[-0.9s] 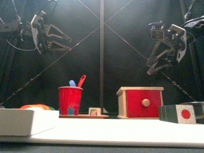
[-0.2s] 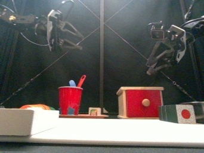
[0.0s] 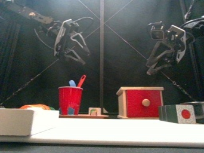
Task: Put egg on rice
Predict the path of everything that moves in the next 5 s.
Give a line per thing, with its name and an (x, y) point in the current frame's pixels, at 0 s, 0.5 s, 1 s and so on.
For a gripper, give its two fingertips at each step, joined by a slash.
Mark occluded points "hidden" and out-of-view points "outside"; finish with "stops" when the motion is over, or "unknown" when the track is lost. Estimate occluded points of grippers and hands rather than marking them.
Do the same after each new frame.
yellow egg block: hidden hidden hidden hidden hidden hidden hidden (17, 91) (29, 88) (25, 100) (28, 102)
left gripper: (89, 54)/(84, 64) (66, 62)/(54, 71) (43, 69)/(23, 77) (23, 89)/(2, 94) (14, 111)/(0, 112) (8, 116)/(0, 116) (9, 106)/(0, 104) (30, 94)/(13, 91) (52, 94)/(28, 91) (48, 106)/(24, 103) (63, 103)/(25, 102)
right gripper: (148, 65)/(148, 74) (149, 73)/(150, 80) (151, 78)/(151, 84) (151, 80)/(152, 85) (151, 80)/(152, 85) (151, 80)/(152, 86) (151, 80)/(152, 86) (151, 80)/(153, 86) (152, 81)/(153, 87) (154, 83)/(155, 88) (154, 83)/(155, 88)

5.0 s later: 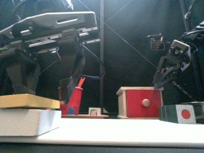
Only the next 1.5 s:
left gripper: (63, 103)/(25, 102) (78, 80)/(48, 87) (87, 58)/(66, 72) (69, 42)/(65, 55)
right gripper: (154, 83)/(155, 88) (154, 83)/(155, 88) (154, 79)/(155, 85) (153, 67)/(154, 75)

